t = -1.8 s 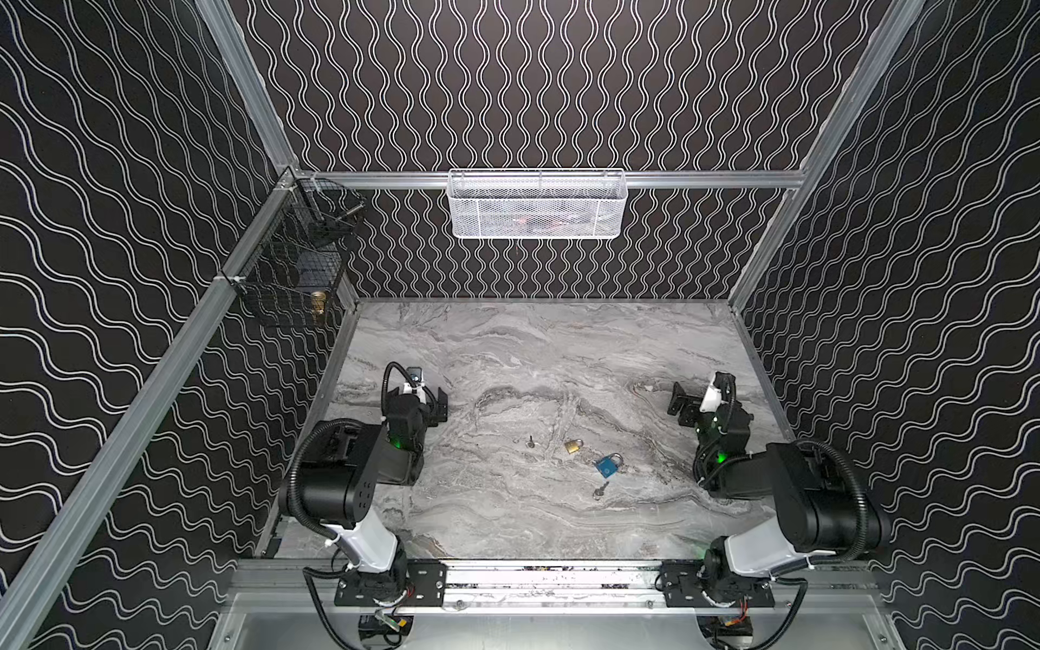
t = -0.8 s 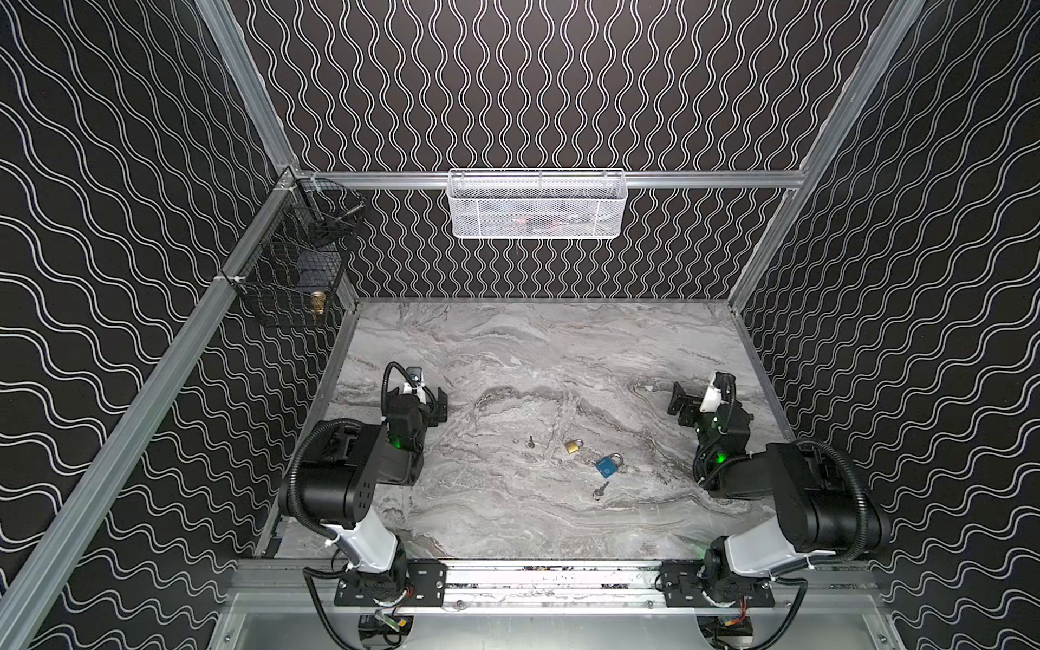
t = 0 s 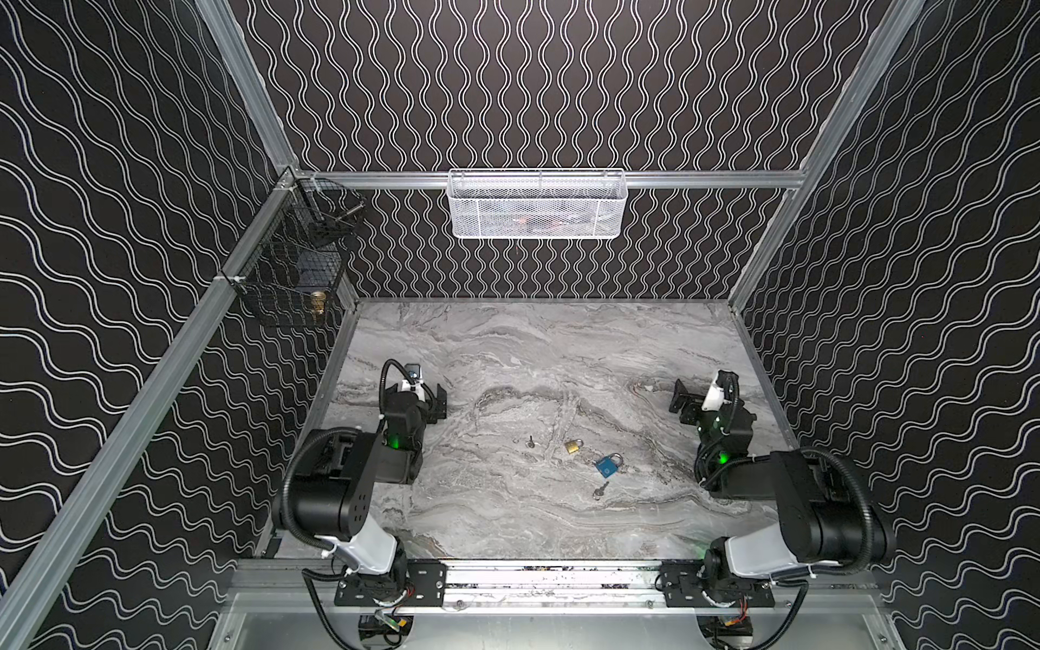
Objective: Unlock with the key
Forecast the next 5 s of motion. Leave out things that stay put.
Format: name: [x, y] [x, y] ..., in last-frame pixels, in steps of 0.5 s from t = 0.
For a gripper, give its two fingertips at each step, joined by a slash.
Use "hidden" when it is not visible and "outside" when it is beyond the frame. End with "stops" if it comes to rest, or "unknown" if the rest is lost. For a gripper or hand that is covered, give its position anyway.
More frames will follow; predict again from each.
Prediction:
robot's left gripper: [399, 387]/[438, 387] [387, 371]/[428, 366] [395, 394]/[429, 377] [421, 401]/[452, 387] [471, 435]/[503, 428] [494, 461]/[528, 459] [502, 471]/[538, 469] [495, 469]/[531, 466] [500, 476]/[537, 473] [511, 482]/[548, 479] [508, 481]/[545, 477]
robot's right gripper: [678, 382]/[718, 387] [688, 364]/[728, 374] [692, 373]/[720, 396] [658, 383]/[688, 403] [605, 426]/[639, 435] [591, 474]/[619, 479] [583, 485]/[611, 490] [565, 478]/[596, 481] [562, 477]/[592, 476] [578, 496]/[604, 492] [575, 502]/[597, 497]

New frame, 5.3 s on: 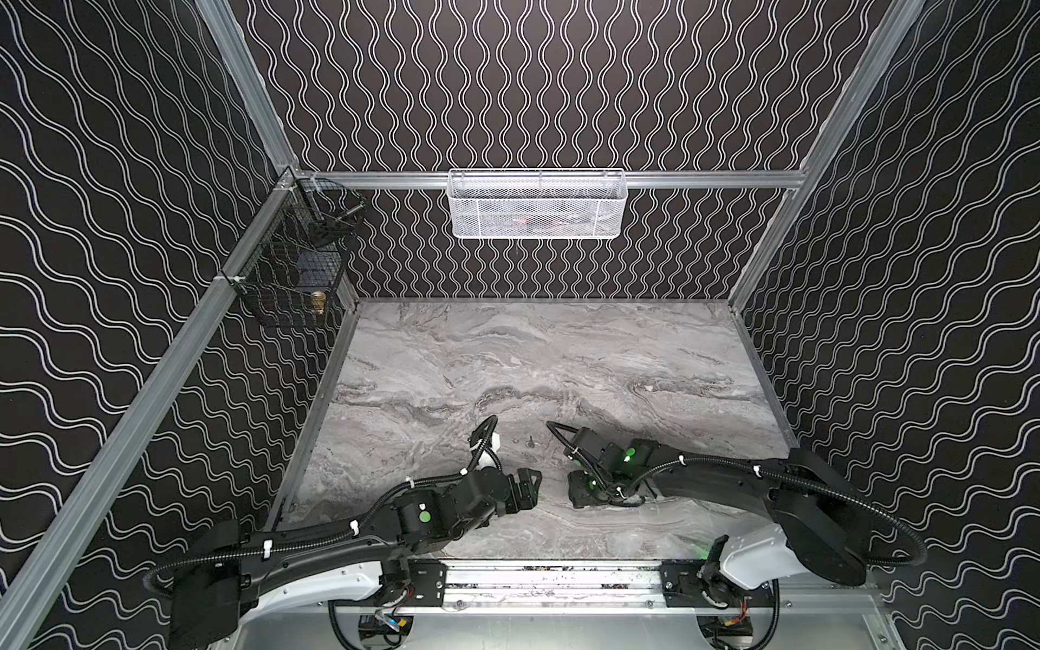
robot's left gripper: [504, 480]/[541, 475] [502, 482]/[538, 476] [504, 483]/[540, 477] [504, 482]/[540, 476] [506, 478]/[538, 468] [516, 456]/[543, 441] [523, 445]/[544, 421] [533, 430]/[547, 400] [543, 413]/[548, 384] [539, 403]/[543, 377] [538, 406]/[540, 380]
robot's right gripper: [570, 497]/[593, 492] [574, 500]/[591, 496] [583, 502]/[593, 498] [588, 500]/[590, 499] [581, 491]/[582, 490] [569, 461]/[569, 461] [552, 439]/[552, 439] [535, 427]/[535, 427] [532, 423]/[532, 423] [538, 423]/[539, 423] [526, 414]/[527, 414]

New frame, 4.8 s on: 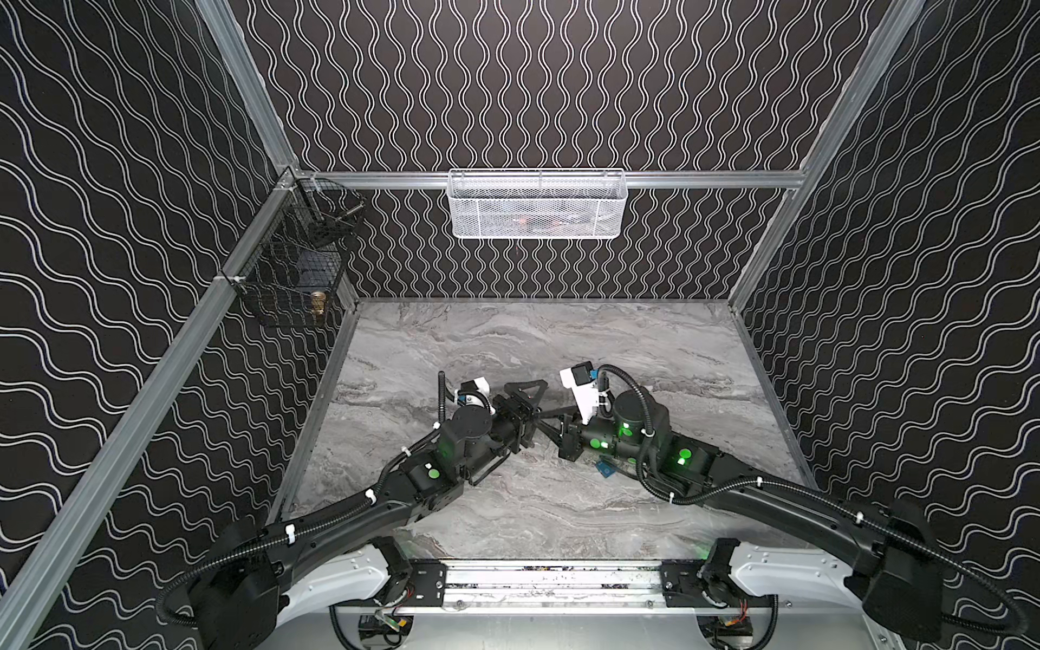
small silver key: [530, 419] [525, 419] [521, 419] [522, 418] [531, 415] [544, 411] [558, 409] [559, 406] [560, 403] [561, 400] [568, 393]
robot's left gripper: [541, 408]/[544, 382] [526, 406]/[528, 385] [524, 405]/[525, 395] [523, 401]/[523, 401] [523, 394]/[523, 394] [545, 385]/[545, 385] [562, 383]/[562, 383] [565, 381]/[565, 381] [568, 379]/[568, 379] [570, 377]/[570, 377] [570, 372]/[575, 373]
robot's right gripper: [532, 418]/[532, 417] [528, 422]/[528, 422] [529, 423]/[529, 423] [532, 425]/[532, 425] [539, 427]/[549, 417] [557, 427]/[564, 421] [566, 413]/[569, 408] [561, 410]/[561, 407] [557, 409]/[557, 407] [561, 407]/[561, 406] [564, 400]/[564, 400]

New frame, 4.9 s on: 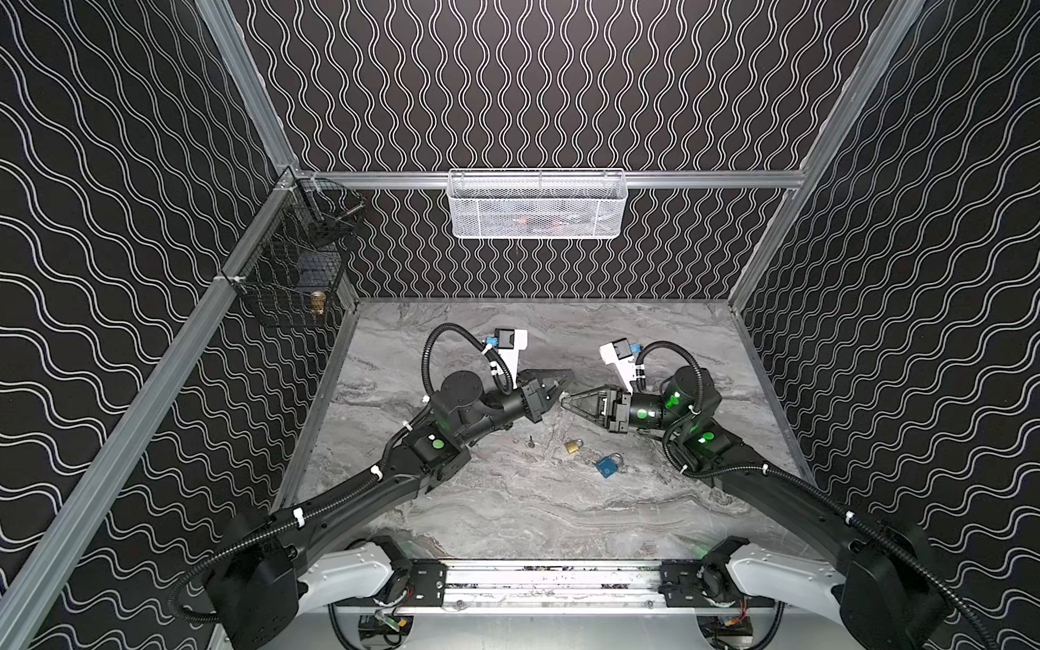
small silver key: [564, 395] [592, 384] [625, 381] [645, 379] hidden hidden hidden hidden hidden hidden hidden
robot's left gripper: [572, 373]/[573, 373] [549, 368]/[565, 370] [551, 424]/[580, 429] [586, 448]/[614, 461] [600, 452]/[627, 466] [599, 456]/[625, 468] [602, 467]/[622, 476] [597, 468]/[612, 475] [545, 495]/[560, 499] [519, 509]/[543, 512] [520, 508]/[543, 510]
robot's right gripper: [563, 401]/[563, 401] [589, 394]/[589, 394] [627, 390]/[628, 390] [644, 384]/[645, 384] [651, 391]/[651, 391] [654, 392]/[655, 392] [654, 392]/[654, 392] [652, 392]/[652, 392] [624, 407]/[624, 407] [592, 445]/[592, 445] [590, 446]/[590, 447]

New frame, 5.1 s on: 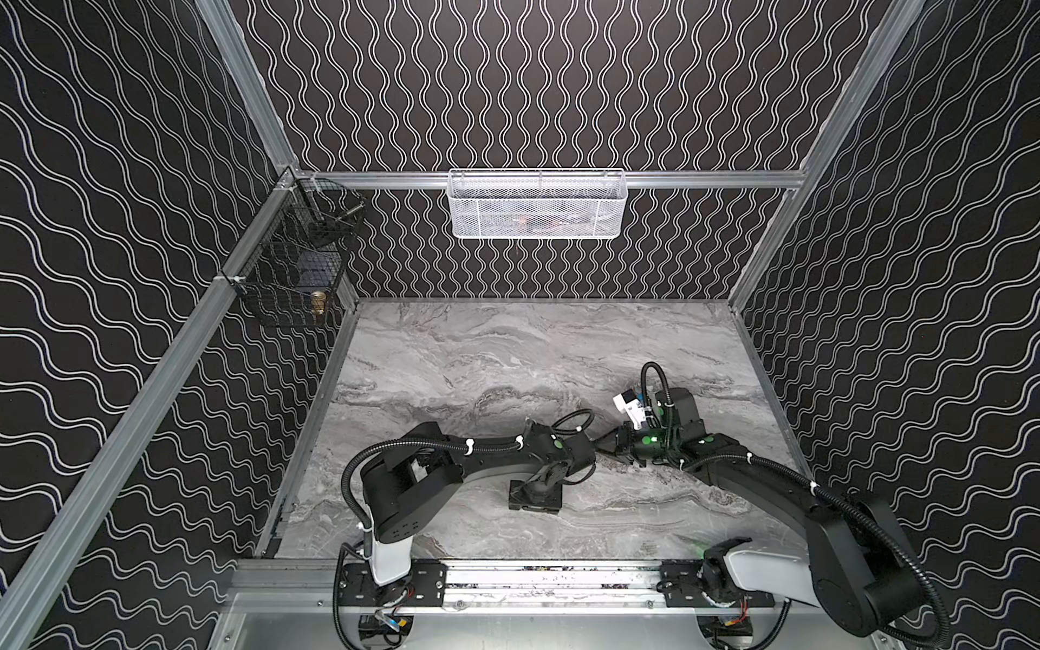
small silver key: hidden hidden hidden [583, 437] [564, 461] [524, 472] [512, 472] stops
robot's left gripper: [520, 506]/[543, 508] [522, 504]/[543, 505] [527, 506]/[543, 506] [517, 496]/[533, 494] [501, 471]/[515, 462] [500, 458]/[511, 445] stops
robot's right gripper: [590, 446]/[590, 446] [589, 445]/[589, 445] [589, 444]/[589, 444] [587, 442]/[587, 442] [569, 467]/[569, 467] [527, 478]/[527, 478] [513, 477]/[513, 477] stops

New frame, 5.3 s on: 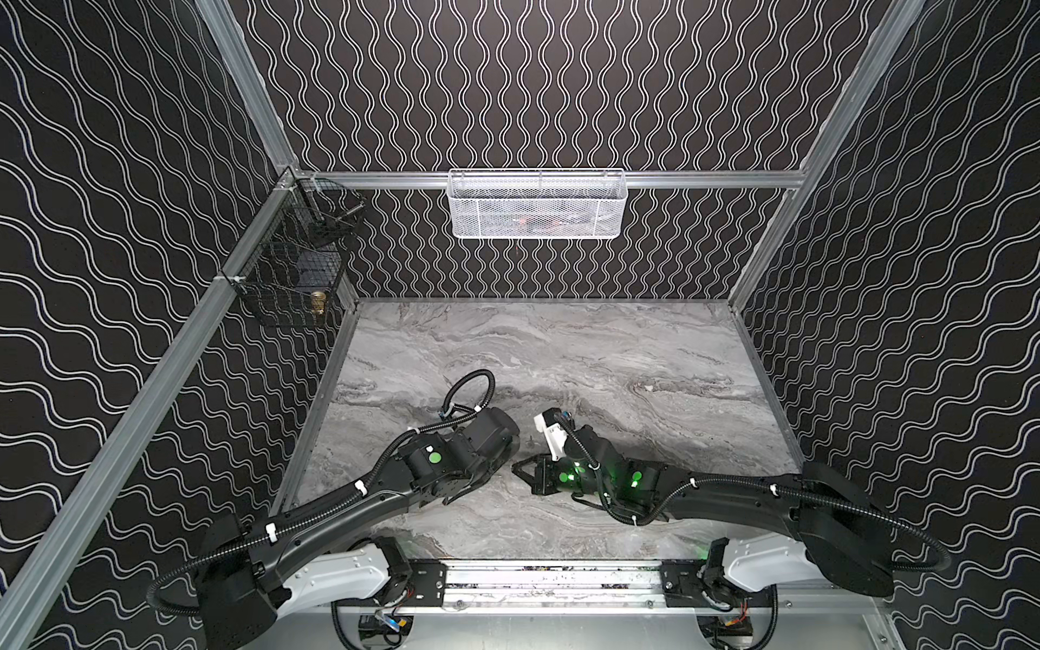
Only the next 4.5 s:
small silver key: [510, 463] [509, 462] hidden hidden hidden [521, 426] stops
robot's left gripper: [495, 453]/[507, 441] [496, 453]/[508, 441] [503, 448]/[515, 437] [507, 433]/[518, 422] [508, 419]/[521, 411] stops
robot's right gripper: [513, 468]/[514, 468] [512, 465]/[513, 465] [512, 455]/[512, 455] [509, 452]/[515, 449] [522, 445]/[529, 442] [522, 430]/[527, 429] [519, 429]/[522, 429] stops

